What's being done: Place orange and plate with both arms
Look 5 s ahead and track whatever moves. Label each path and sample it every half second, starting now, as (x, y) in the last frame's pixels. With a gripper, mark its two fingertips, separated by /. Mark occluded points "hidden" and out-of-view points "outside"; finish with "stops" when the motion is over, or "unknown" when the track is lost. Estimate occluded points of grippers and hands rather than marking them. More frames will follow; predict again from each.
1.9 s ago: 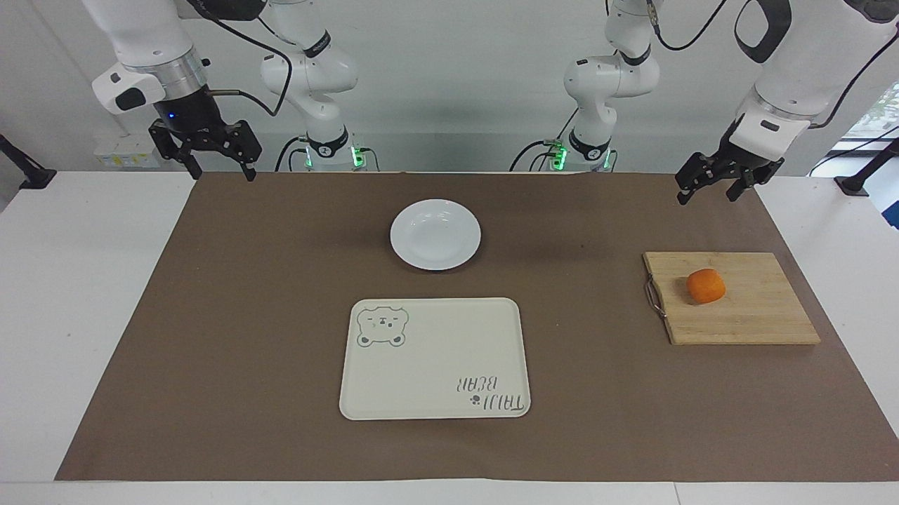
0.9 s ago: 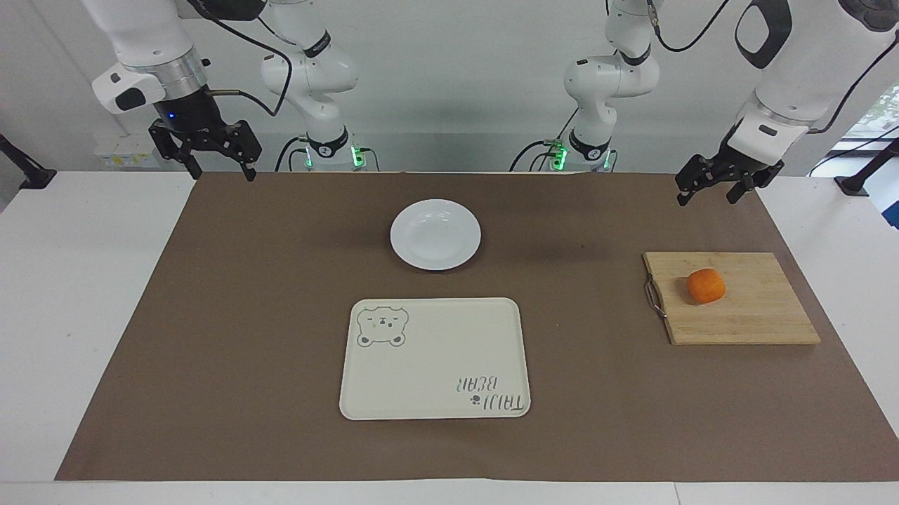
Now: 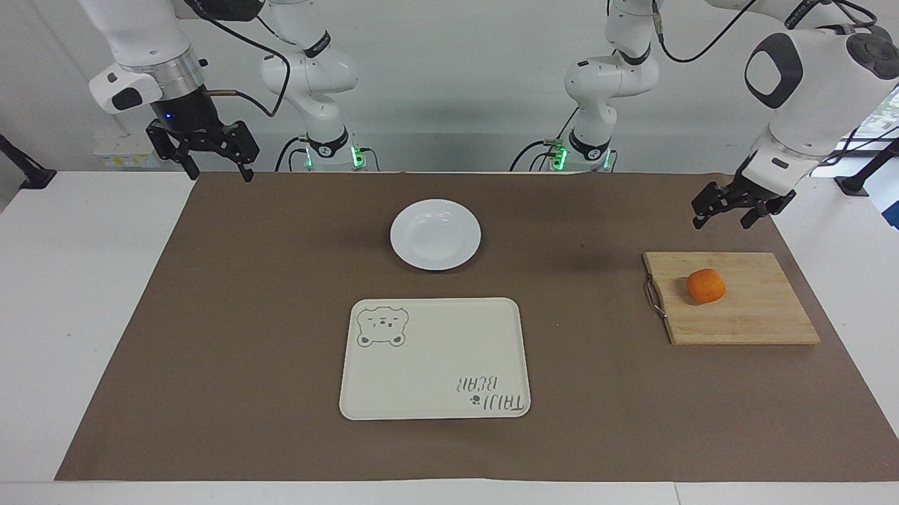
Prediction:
orange: (707, 286) (707, 286) (707, 286) (707, 287) (708, 288) (710, 287) (727, 272) (741, 245) (708, 226) (627, 219) (537, 209)
robot's left gripper: (700, 225)/(744, 224) (710, 246)/(752, 245) (714, 270)/(755, 269) (696, 280)/(734, 280) (686, 289)/(720, 287) (688, 290)/(717, 288) (706, 280)/(737, 279) (717, 244)/(752, 242) (683, 229)/(720, 226) (602, 222)/(639, 218) (514, 212)/(549, 207)

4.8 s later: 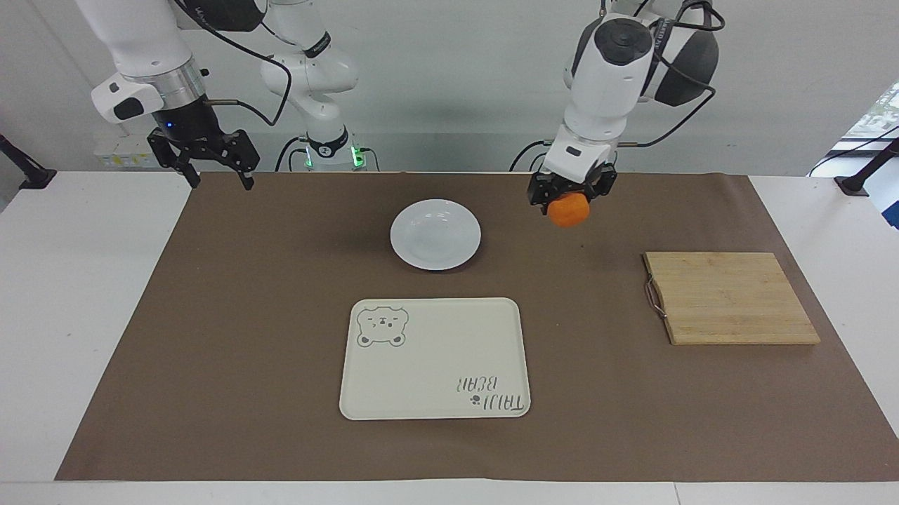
orange: (569, 209) (493, 209) (456, 220) (455, 226) (449, 226) (436, 222) (431, 220) stops
robot's left gripper: (547, 214)/(583, 208) (471, 215)/(504, 209) (436, 226)/(466, 220) (438, 232)/(468, 226) (436, 236)/(464, 231) (414, 229)/(441, 225) (426, 225)/(459, 218) (472, 220)/(510, 214) (554, 227)/(597, 225) (640, 228)/(687, 229) (692, 219)/(740, 220)
robot's right gripper: (198, 184)/(248, 186) (198, 183)/(248, 186) (198, 183)/(248, 185) (198, 183)/(248, 185) (198, 183)/(248, 185) (199, 183)/(248, 186) (206, 186)/(255, 186) (256, 203)/(298, 193) (309, 223)/(341, 203) (335, 227)/(361, 205) (352, 230)/(374, 207)

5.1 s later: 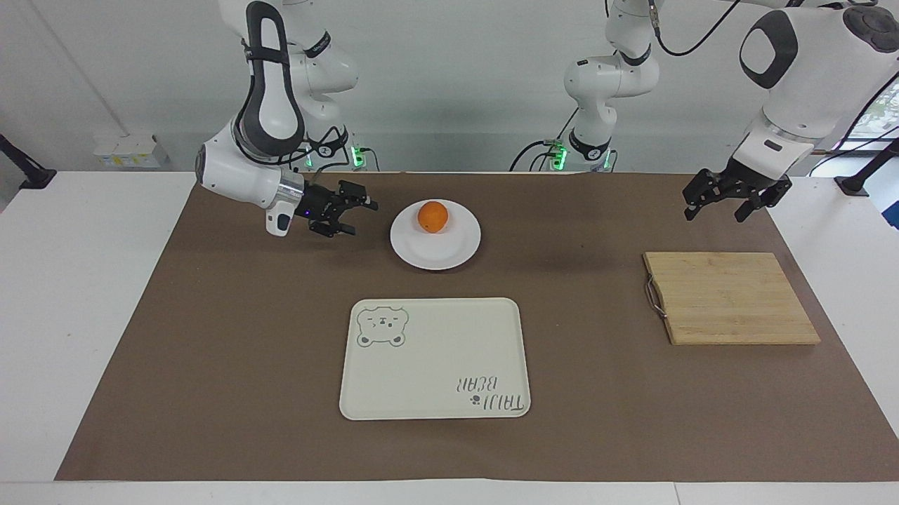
orange: (433, 216) (433, 216) (433, 216) (433, 216) (435, 215) (437, 215) (447, 215) (448, 213) (453, 232) (460, 271) (464, 313)
white plate: (435, 234) (435, 234) (435, 234) (435, 234) (437, 233) (440, 231) (443, 230) (447, 230) (452, 254) (452, 292) (450, 332)
robot's right gripper: (356, 231)/(377, 208) (377, 238)/(395, 217) (389, 239)/(408, 220) (392, 239)/(411, 221) (403, 237)/(411, 229) (407, 233)/(408, 232) (411, 231)/(412, 230) (413, 230)/(414, 229) (417, 244)/(418, 243) (404, 292)/(404, 292) (409, 325)/(410, 325)

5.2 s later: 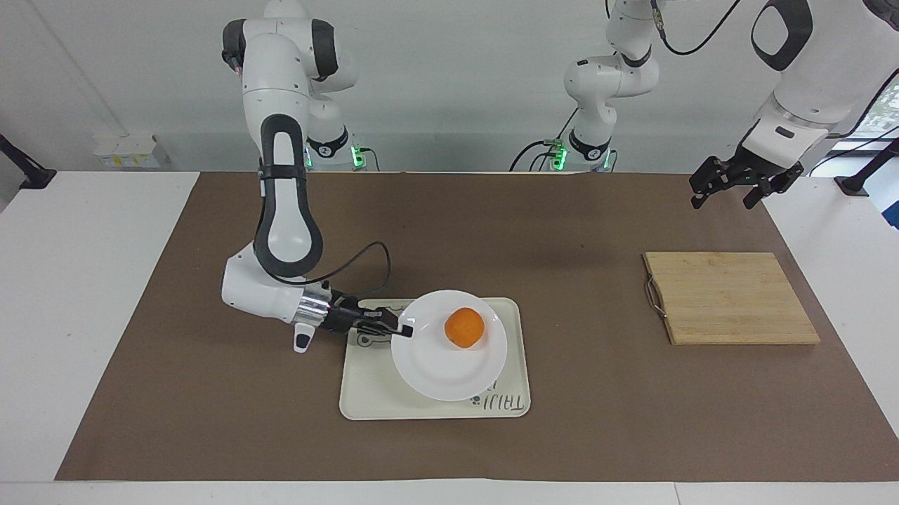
robot's right gripper: (410, 333)/(411, 333) (411, 344)/(412, 344) (405, 348)/(414, 344) (378, 342)/(402, 331) (338, 332)/(371, 320) (279, 298)/(324, 292) (216, 256)/(264, 254) (190, 190)/(242, 189) (188, 168)/(242, 167) (206, 175)/(258, 175) (211, 175)/(262, 175)

